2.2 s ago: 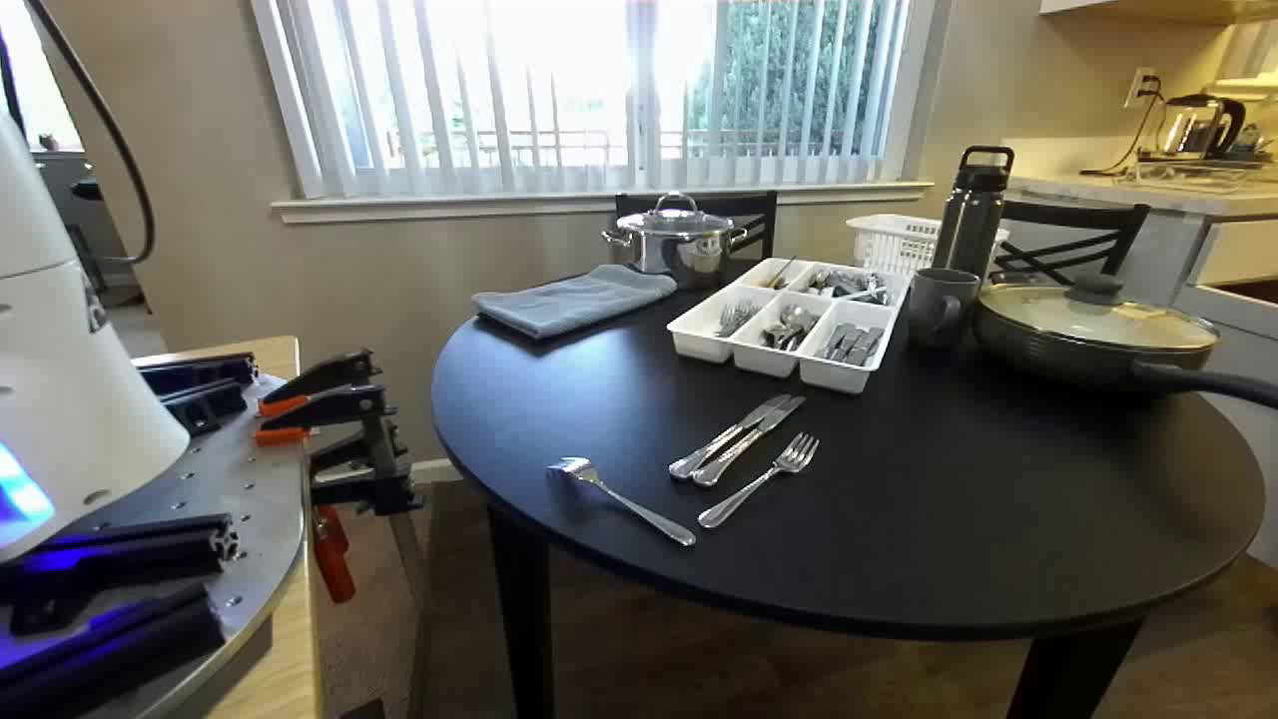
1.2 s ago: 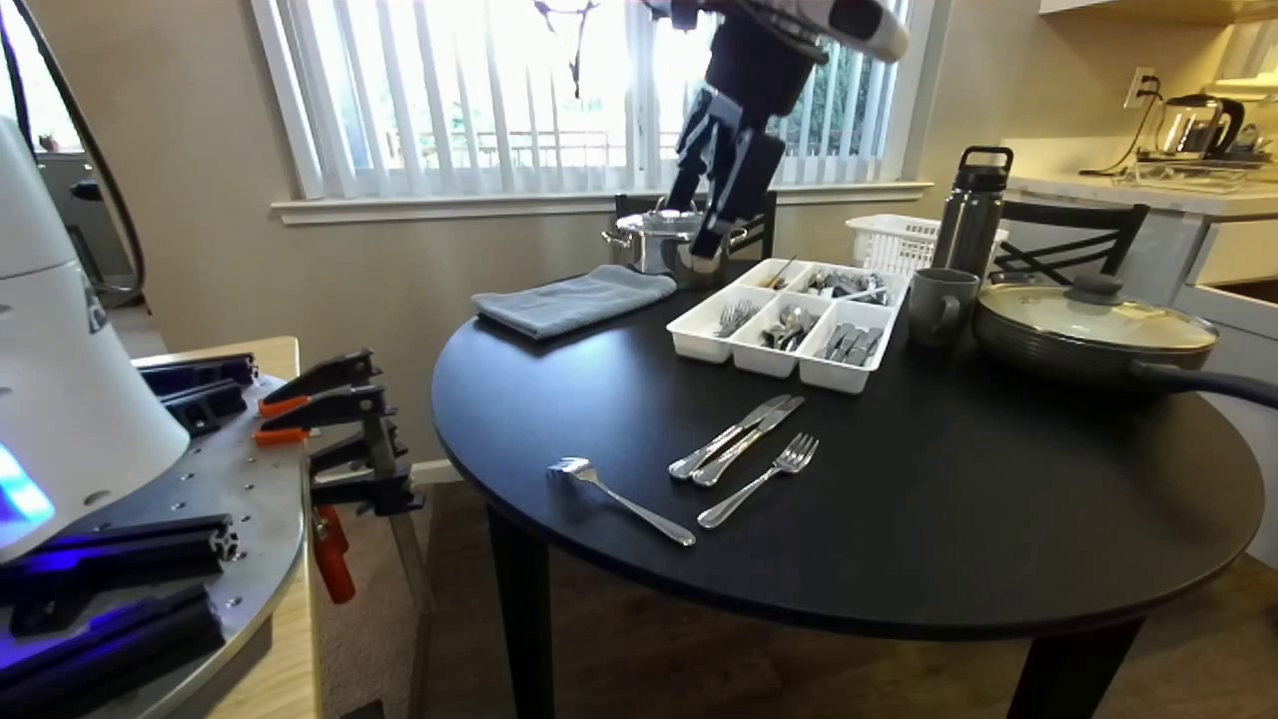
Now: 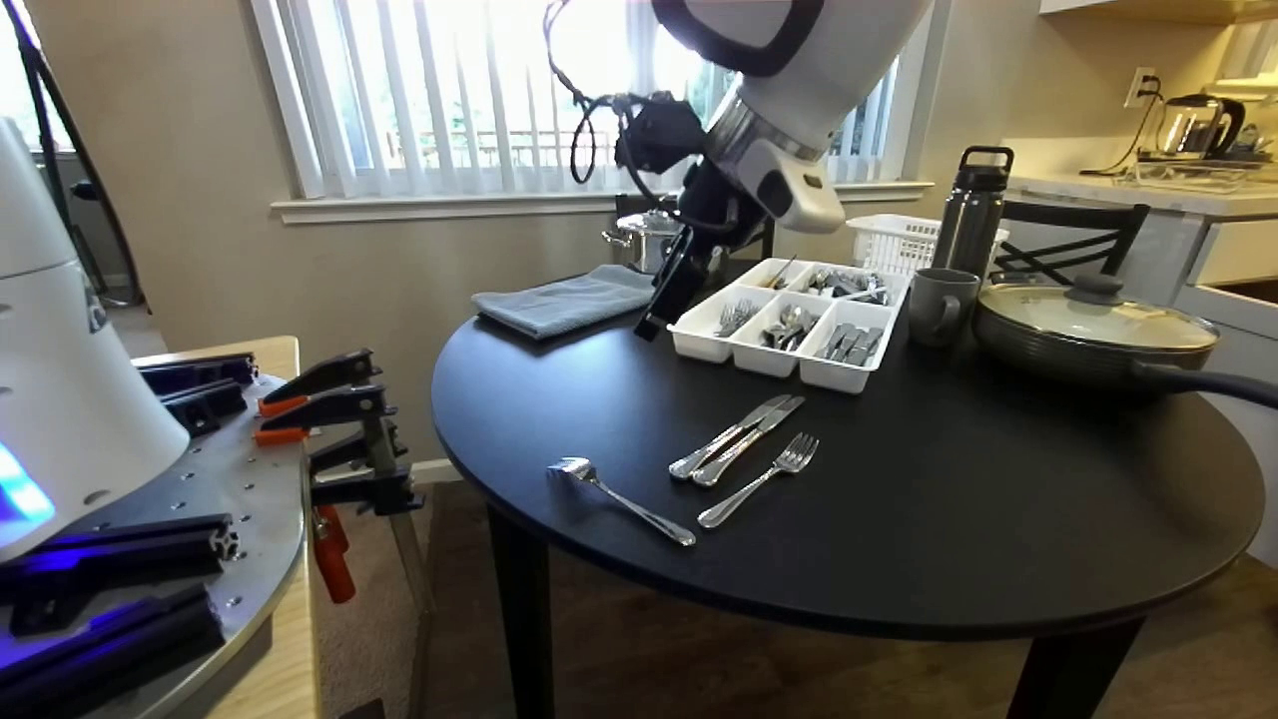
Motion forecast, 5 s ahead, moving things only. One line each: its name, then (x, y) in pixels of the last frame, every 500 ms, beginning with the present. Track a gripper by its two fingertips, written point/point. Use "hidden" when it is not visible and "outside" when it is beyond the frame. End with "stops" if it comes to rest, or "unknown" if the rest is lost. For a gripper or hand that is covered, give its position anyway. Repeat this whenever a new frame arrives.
silver fork: (619, 497) (619, 497) (619, 497) (619, 497) (619, 497) (619, 497) (619, 497) (634, 495) (642, 456) (644, 400) (645, 375)
silver table knife: (729, 435) (729, 435) (729, 435) (729, 435) (729, 435) (729, 435) (729, 435) (729, 435) (740, 427) (757, 415) (765, 409)
silver table knife: (749, 439) (749, 439) (749, 439) (749, 439) (749, 439) (749, 439) (749, 439) (749, 439) (767, 434) (794, 425) (807, 421)
gripper: (642, 337)/(658, 294) (613, 416)/(643, 378) (606, 407)/(627, 369) (574, 399)/(615, 360) (560, 422)/(616, 382) (562, 464)/(614, 422) (550, 491)/(598, 452) (589, 486)/(613, 465) (606, 452)/(618, 438) (616, 348)/(622, 335) (642, 332)/(645, 320)

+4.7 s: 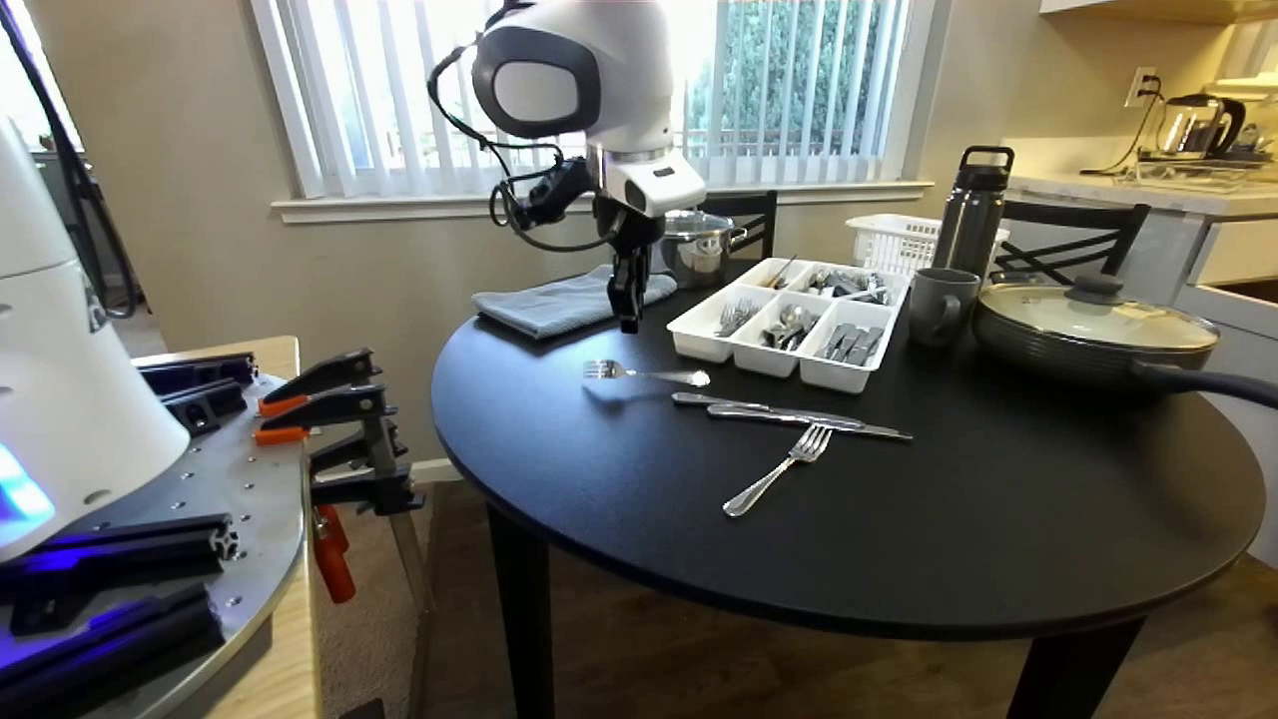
silver fork: (645, 373) (646, 376) (646, 379) (647, 381) (647, 379) (647, 378) (665, 343) (684, 306) (701, 273) (693, 287) (691, 299)
gripper: (630, 332)/(635, 319) (643, 335)/(646, 319) (642, 351)/(643, 320) (643, 395)/(641, 370) (649, 387)/(647, 377) (648, 382)/(648, 381) (637, 355)/(637, 353) (665, 292)/(664, 290) (699, 278)/(697, 277) (695, 291)/(692, 290) (691, 307)/(688, 307)

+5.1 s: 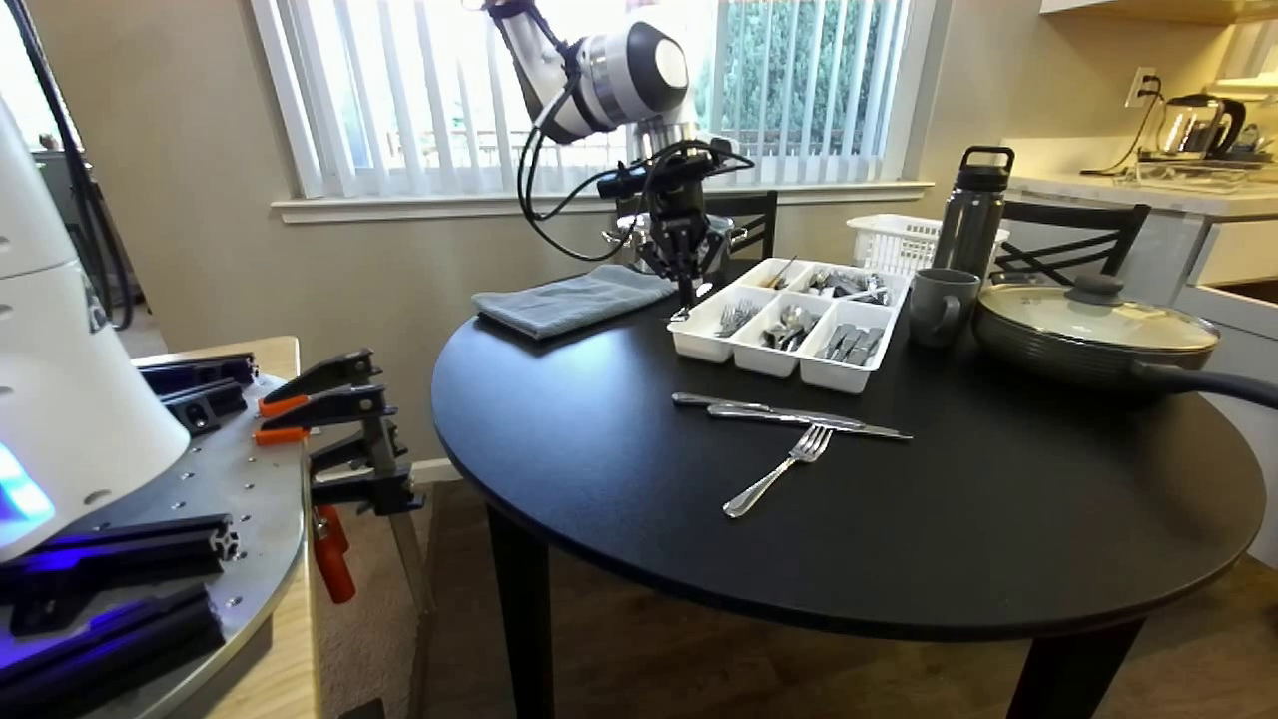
silver fork: (691, 302) (703, 298) (702, 299) (721, 284) (723, 295) (725, 306) stops
gripper: (693, 306)/(690, 306) (704, 299)/(700, 300) (698, 302)/(694, 302) (724, 280)/(721, 280) (733, 278)/(729, 278) (729, 283)/(719, 282) (735, 268)/(700, 266) (721, 260)/(676, 243) (670, 328)/(648, 292) (674, 379)/(662, 339) (665, 397)/(659, 362)

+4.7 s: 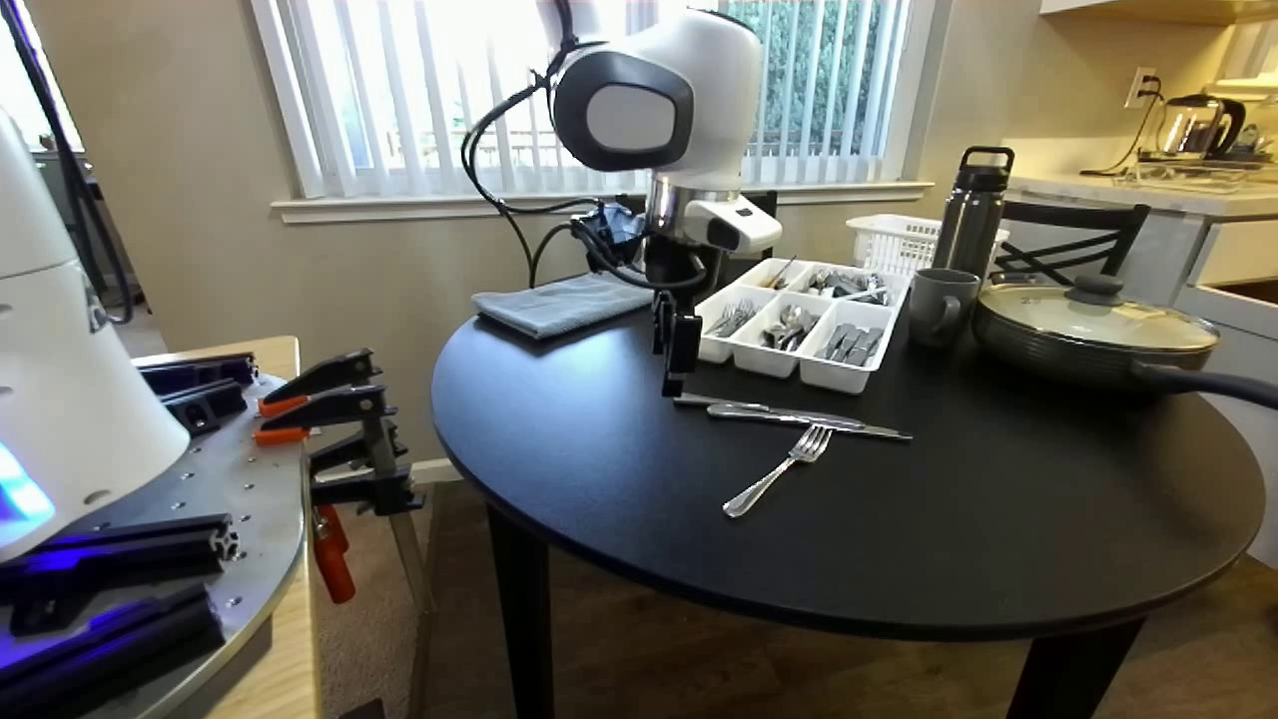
silver table knife: (765, 409) (765, 409) (765, 409) (768, 409) (767, 399) (771, 389) (785, 390) (803, 396) (814, 403) stops
gripper: (670, 395)/(661, 356) (666, 399)/(662, 365) (692, 410)/(688, 375) (702, 414)/(700, 392) (707, 401)/(706, 393) (707, 381)/(708, 373) (730, 392)/(735, 383) (741, 392)/(743, 384) (773, 325)/(773, 322) (770, 292)/(769, 291) (757, 313)/(752, 301)

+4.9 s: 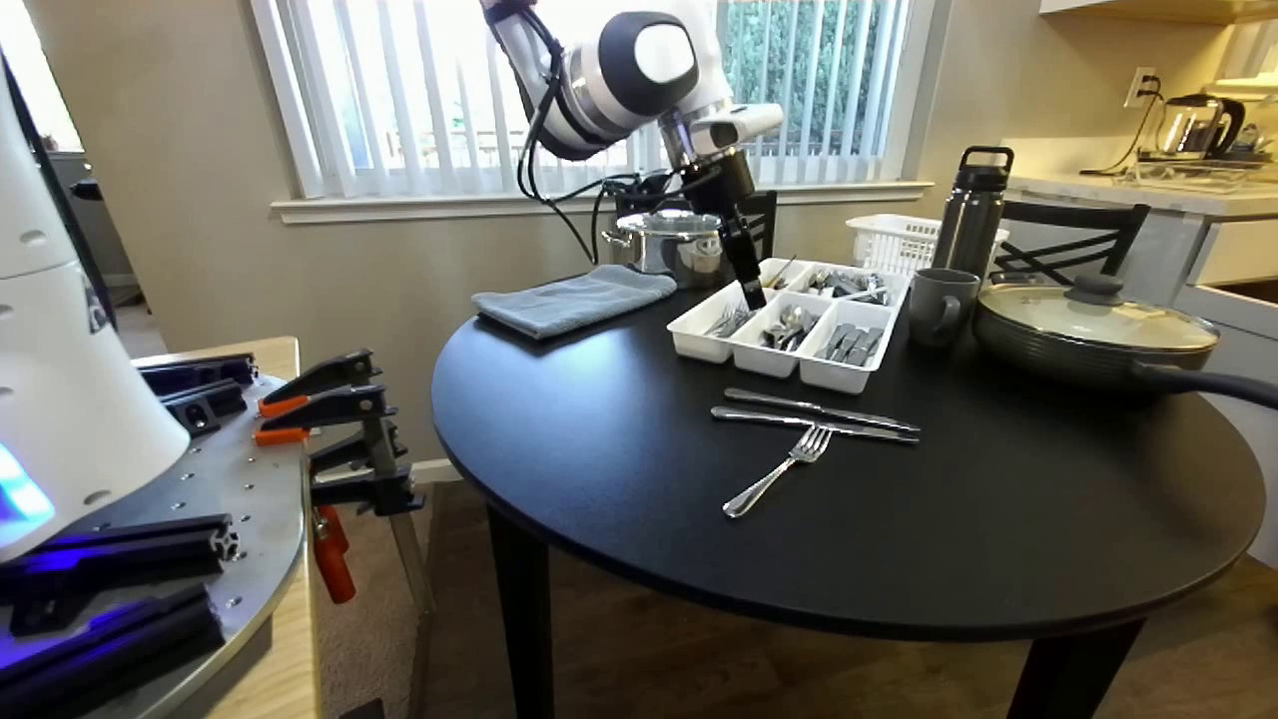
silver fork: (781, 469) (781, 469) (781, 469) (781, 469) (781, 469) (781, 469) (781, 469) (781, 469) (781, 470) (781, 486) (781, 505)
gripper: (759, 308)/(754, 298) (722, 342)/(713, 309) (706, 381)/(702, 340) (718, 423)/(715, 382) (730, 445)/(730, 408) (731, 446)/(735, 411) (733, 439)/(734, 415) (737, 428)/(737, 419) (727, 416)/(729, 408) (723, 432)/(730, 424) (739, 387)/(743, 381)

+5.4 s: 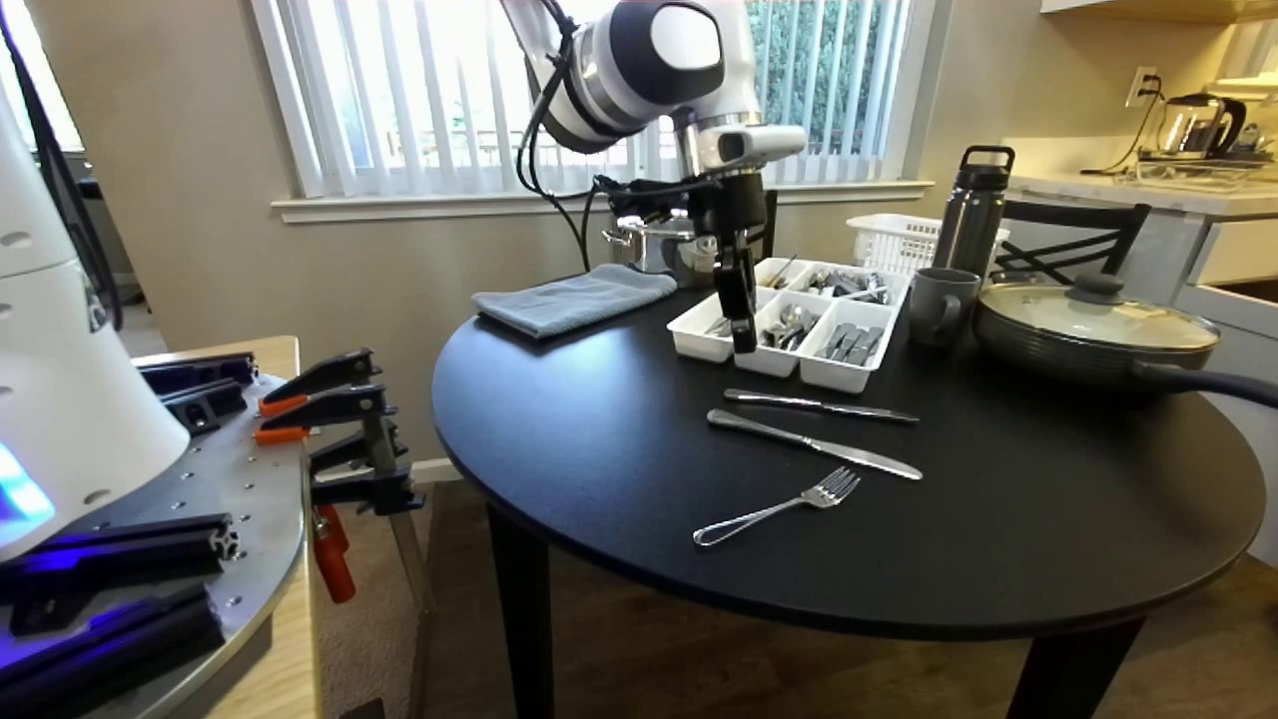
gripper: (746, 354)/(748, 349) (750, 350)/(752, 339) (742, 387)/(748, 352) (727, 406)/(739, 365) (706, 423)/(724, 384) (700, 438)/(717, 402) (704, 439)/(713, 419) (708, 435)/(715, 421) (705, 442)/(719, 410) (727, 445)/(741, 409) (736, 448)/(742, 429)

